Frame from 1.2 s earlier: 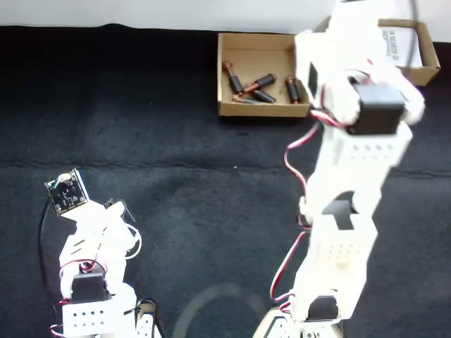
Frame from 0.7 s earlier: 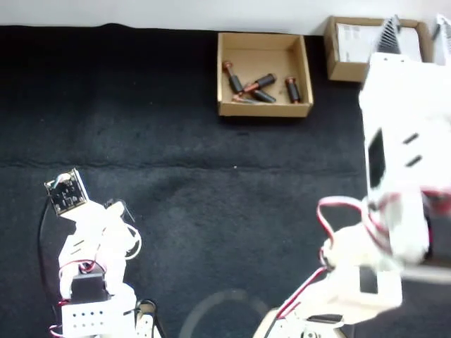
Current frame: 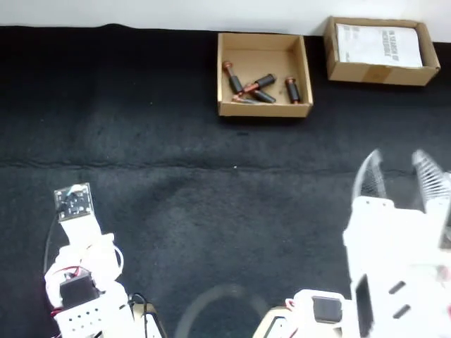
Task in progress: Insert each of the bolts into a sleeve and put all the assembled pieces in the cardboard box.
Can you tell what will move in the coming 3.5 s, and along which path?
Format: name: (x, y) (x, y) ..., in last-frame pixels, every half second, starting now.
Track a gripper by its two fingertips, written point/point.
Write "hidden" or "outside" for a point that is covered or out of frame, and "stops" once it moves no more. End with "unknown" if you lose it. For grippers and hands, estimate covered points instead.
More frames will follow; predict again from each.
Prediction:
right gripper: (377, 150)/(418, 151) (326, 184)/(358, 186) (304, 219)/(327, 222) (301, 237)/(320, 239) stops

